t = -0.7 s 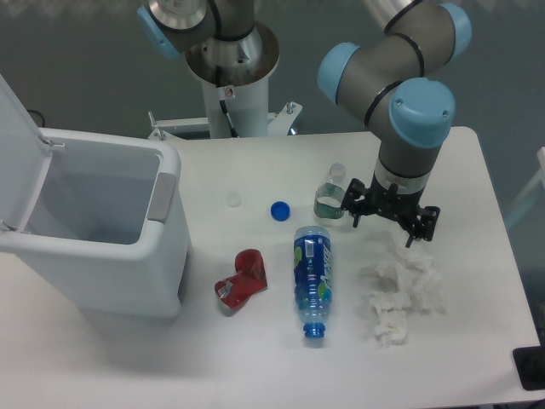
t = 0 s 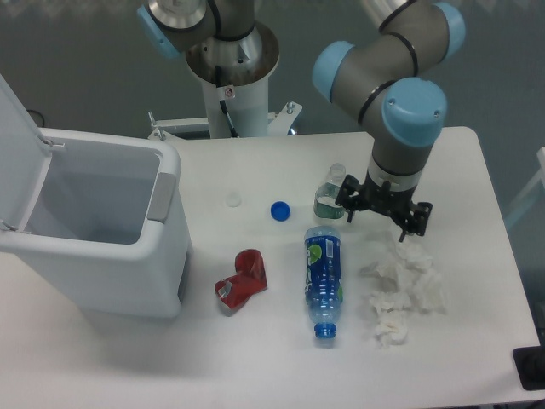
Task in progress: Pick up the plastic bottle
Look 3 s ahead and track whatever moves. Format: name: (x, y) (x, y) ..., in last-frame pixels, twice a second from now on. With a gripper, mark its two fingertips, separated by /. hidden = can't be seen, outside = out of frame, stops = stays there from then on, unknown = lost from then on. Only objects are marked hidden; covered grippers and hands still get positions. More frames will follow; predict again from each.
clear plastic bottle with green label: (330, 195) (330, 195) (330, 195) (332, 195) (341, 200) (356, 209) (358, 213)
blue plastic bottle with blue cap: (324, 279) (318, 279) stops
gripper: (401, 239)/(353, 221) (380, 204)/(334, 187) (360, 178)/(317, 159) (348, 178)/(323, 167) (349, 176)/(349, 176) (369, 177)/(369, 177) (357, 184)/(357, 184)

